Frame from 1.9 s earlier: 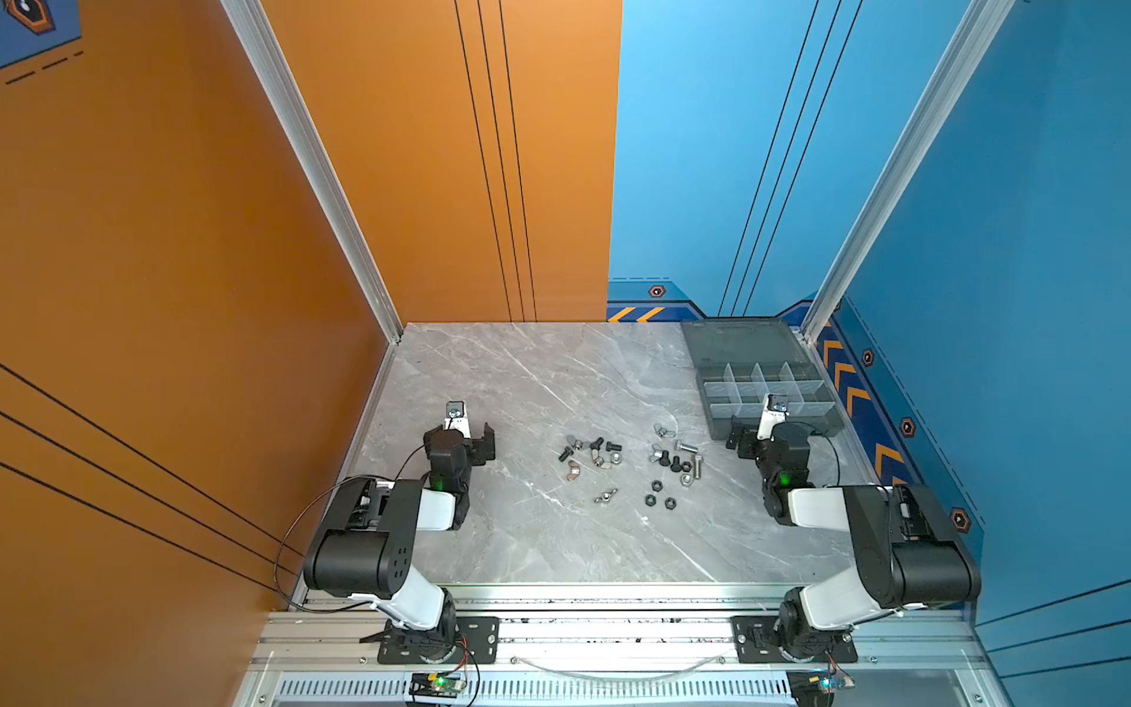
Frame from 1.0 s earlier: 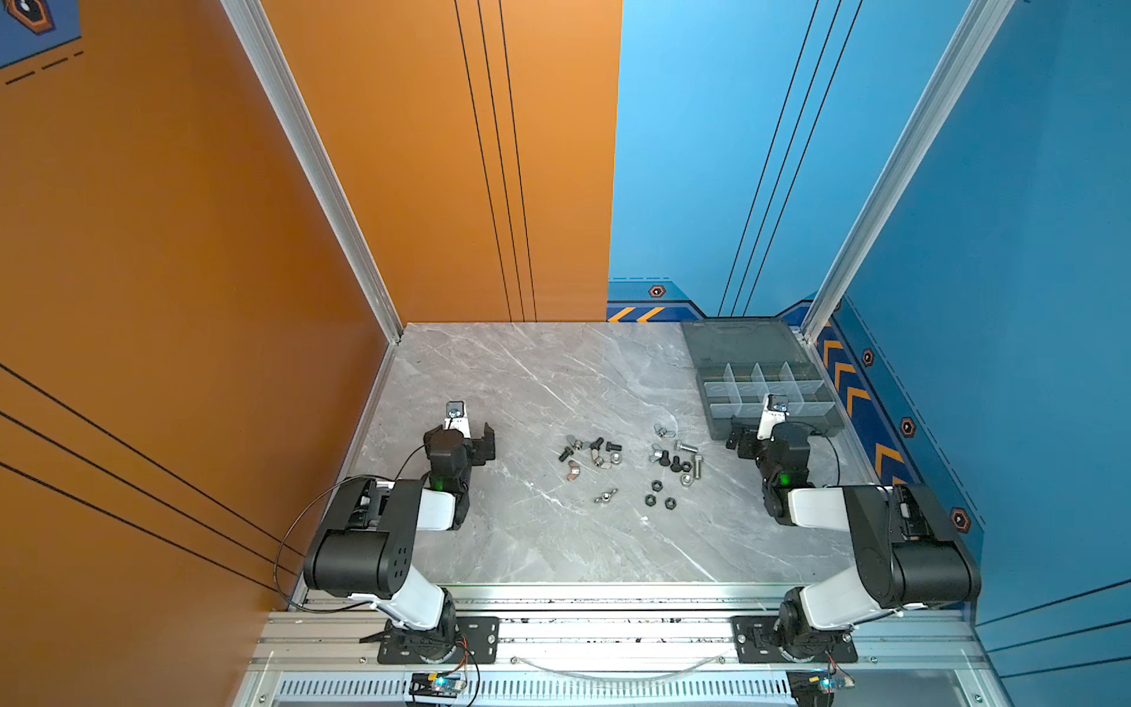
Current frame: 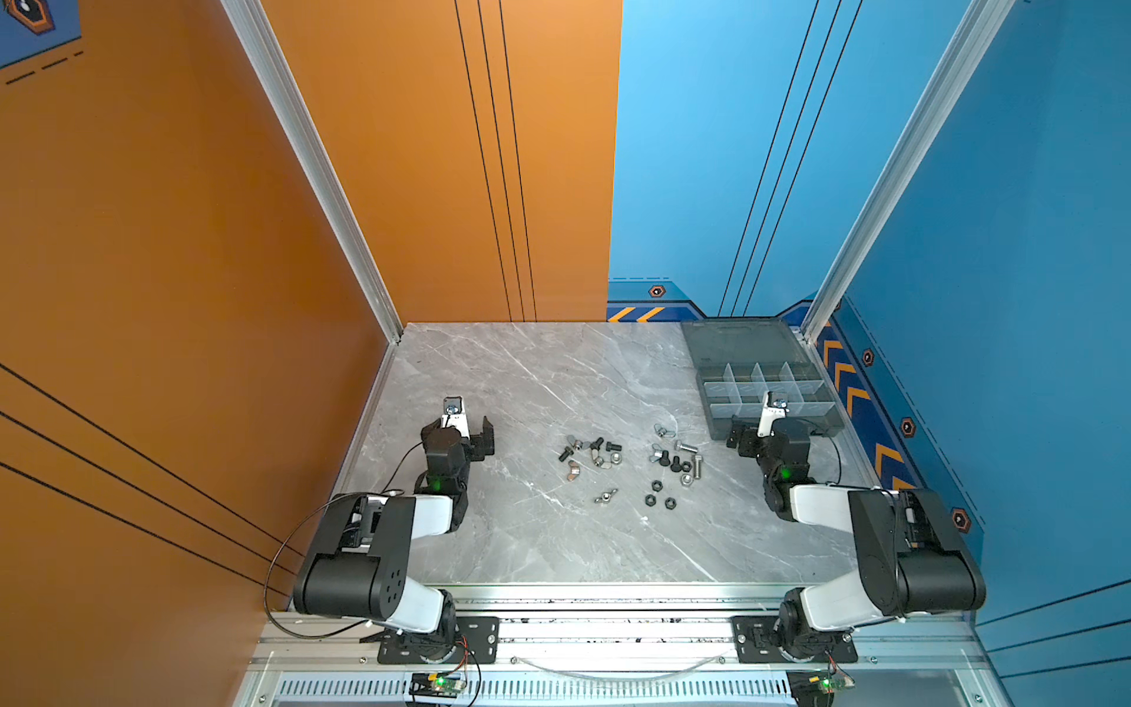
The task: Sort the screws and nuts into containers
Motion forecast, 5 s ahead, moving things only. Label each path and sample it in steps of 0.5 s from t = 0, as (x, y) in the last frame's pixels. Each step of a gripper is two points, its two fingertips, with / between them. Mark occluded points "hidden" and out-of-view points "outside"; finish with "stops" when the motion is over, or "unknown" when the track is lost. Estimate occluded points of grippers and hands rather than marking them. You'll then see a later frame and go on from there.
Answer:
robot's left gripper: (442, 421)/(485, 420) (455, 401)/(499, 400) (485, 419)/(521, 407) (497, 432)/(529, 415) stops
robot's right gripper: (734, 418)/(777, 422) (725, 388)/(768, 392) (641, 410)/(676, 401) (593, 447)/(623, 429) (585, 464)/(608, 445) (589, 470)/(606, 453) (588, 466)/(603, 452) (591, 469)/(604, 457) stops

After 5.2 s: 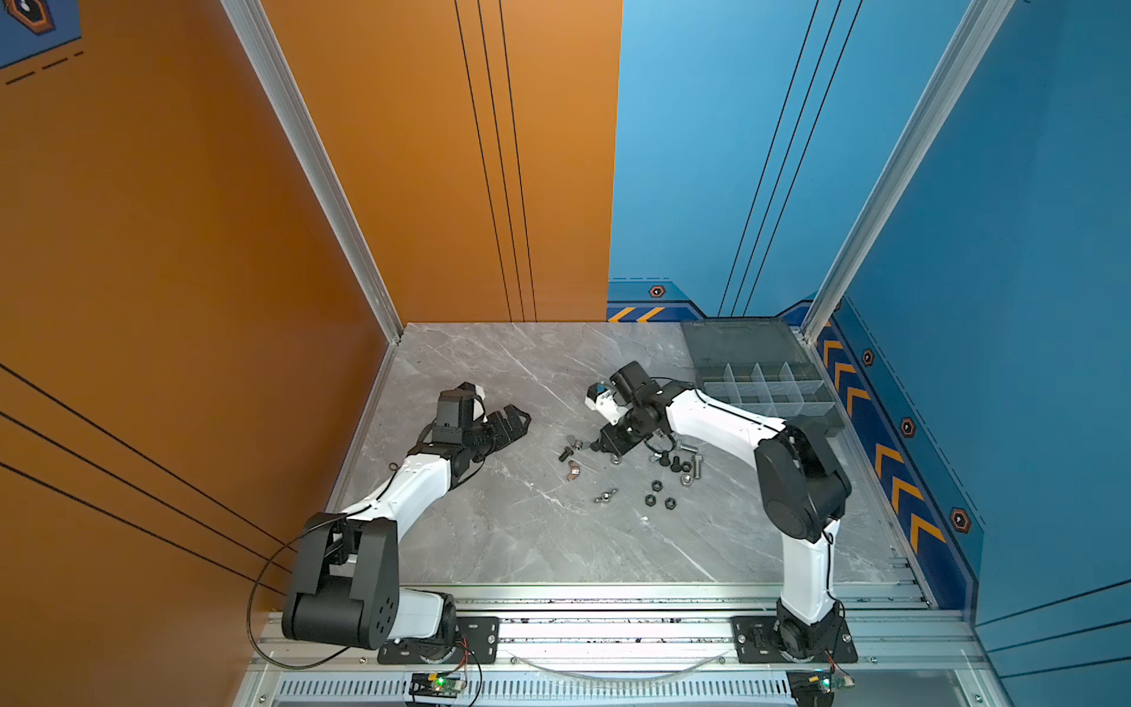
robot's right gripper: (602, 448)/(606, 445) (651, 406)/(656, 405) (706, 386)/(711, 386) (717, 387)/(723, 387) (716, 394)/(721, 394) (711, 395)/(725, 393) (675, 379)/(695, 374) (605, 420)/(620, 406) (579, 437)/(590, 421) (578, 450)/(586, 435) (575, 453)/(583, 440)

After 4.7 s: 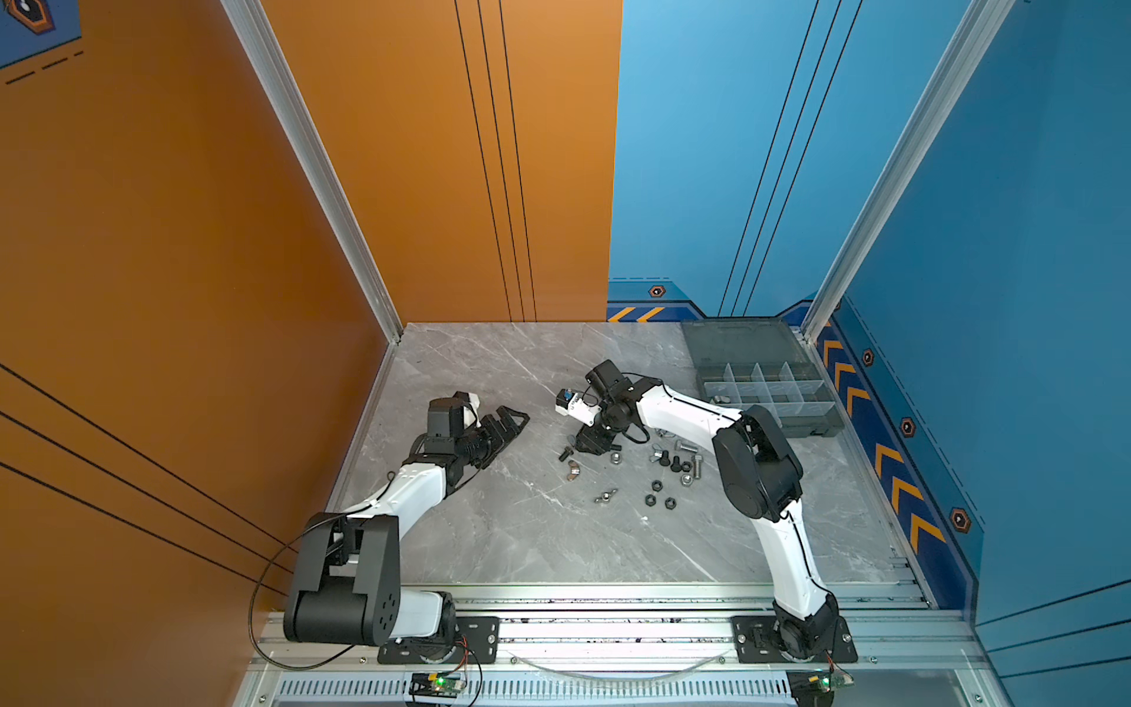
silver wing nut: (576, 442) hidden hidden hidden hidden hidden hidden hidden (714, 401) hidden hidden
robot's right gripper: (578, 449)/(586, 435) (574, 452)/(582, 439) (575, 451)/(581, 441) (577, 445)/(580, 441) (605, 390)/(609, 387) (695, 376)/(701, 375) (713, 386)/(719, 386) (715, 392)/(721, 392) (713, 392)/(726, 392) (695, 389)/(714, 388) (613, 439)/(630, 430)

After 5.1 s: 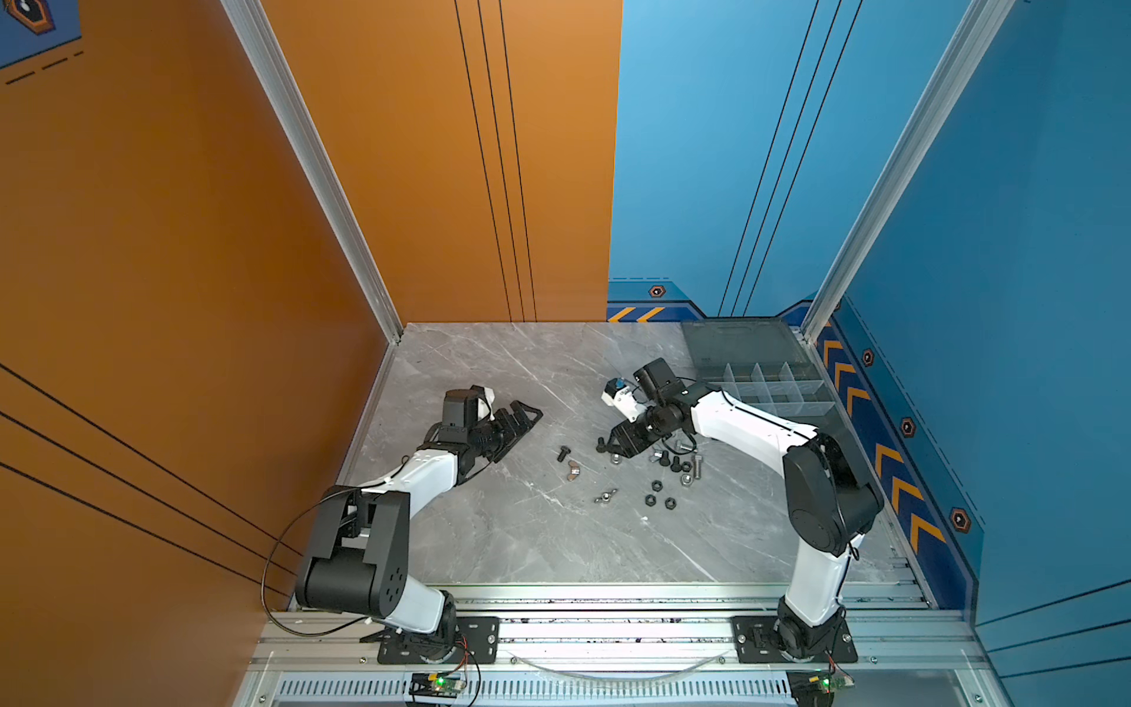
robot's right gripper: (609, 449)/(625, 438) (582, 457)/(599, 445) (573, 462)/(596, 457) (572, 465)/(595, 462) (567, 464)/(588, 462) (571, 469)/(587, 467) (576, 470)/(587, 469) (578, 469)/(583, 468) (654, 378)/(659, 379) (717, 379)/(723, 380) (721, 384)/(726, 386)

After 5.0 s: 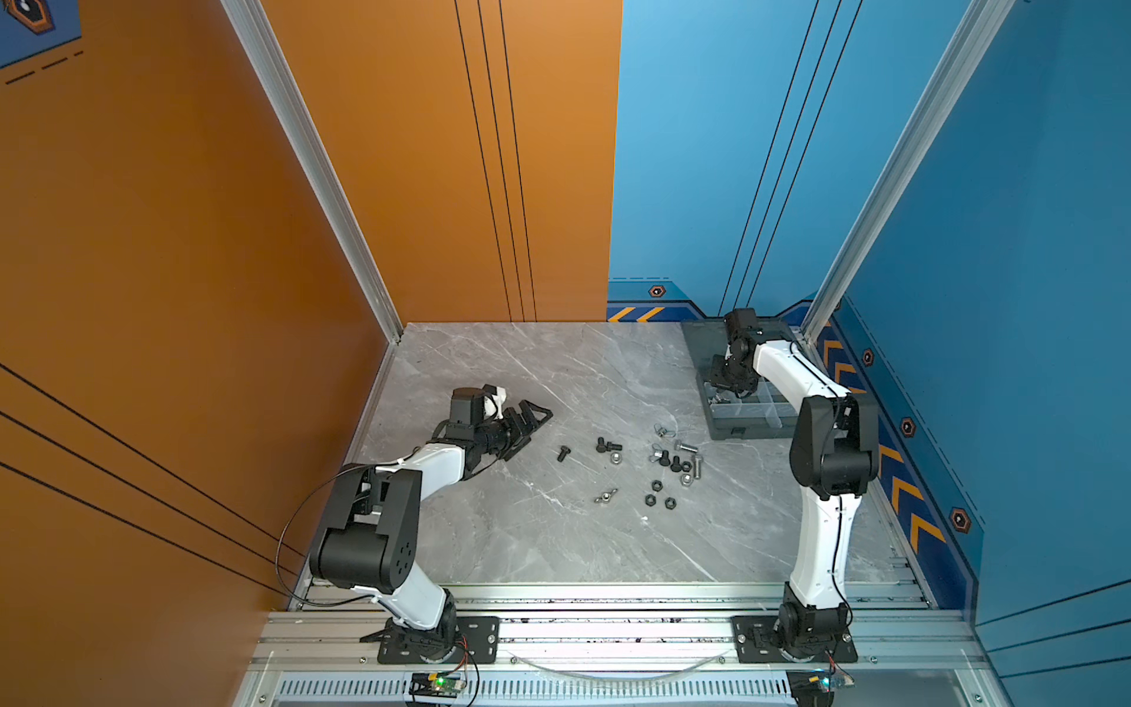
robot's right gripper: (720, 385)/(726, 386) (720, 385)/(725, 387) (718, 385)/(728, 387) (712, 391)/(729, 395) (648, 406)/(665, 401) (614, 471)/(625, 454) (600, 508)/(609, 486) (596, 514)/(605, 491) (595, 507)/(603, 487) (598, 506)/(603, 494) (598, 506)/(602, 497)

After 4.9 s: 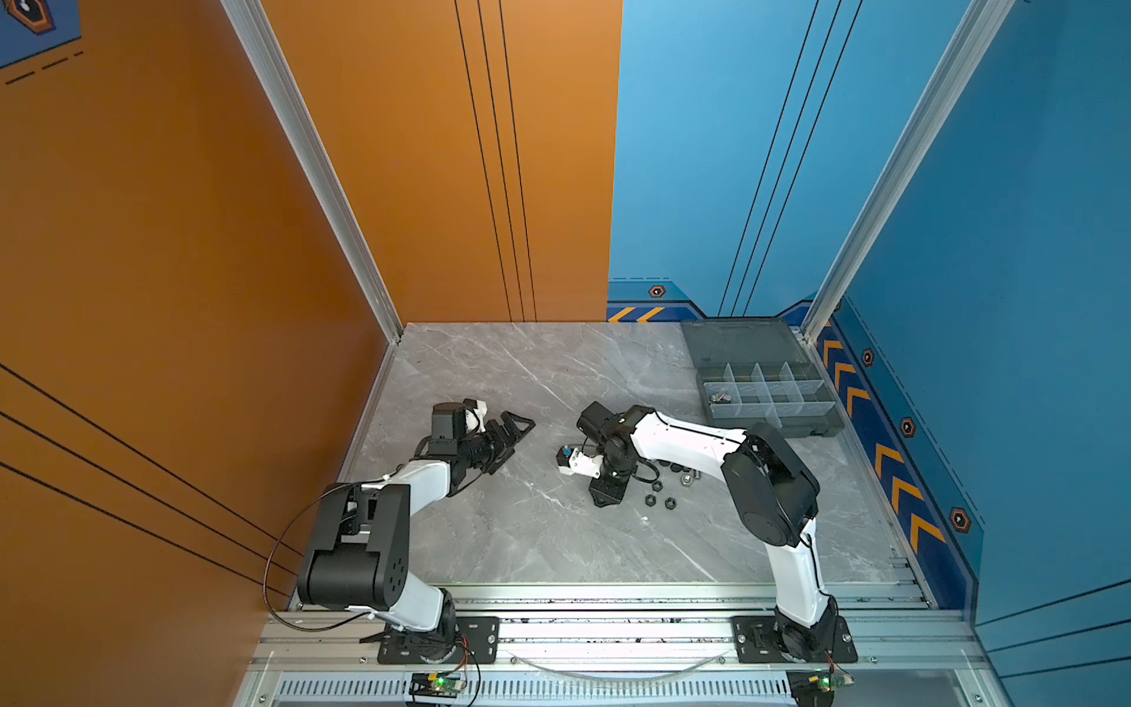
robot's right gripper: (598, 506)/(602, 497) (597, 503)/(600, 498) (596, 500)/(596, 499) (604, 480)/(604, 479) (677, 395)/(678, 394) (712, 379)/(712, 379) (721, 381)/(721, 381) (716, 381)/(729, 379) (670, 389)/(689, 385) (647, 425)/(666, 419) (652, 429)/(669, 420)

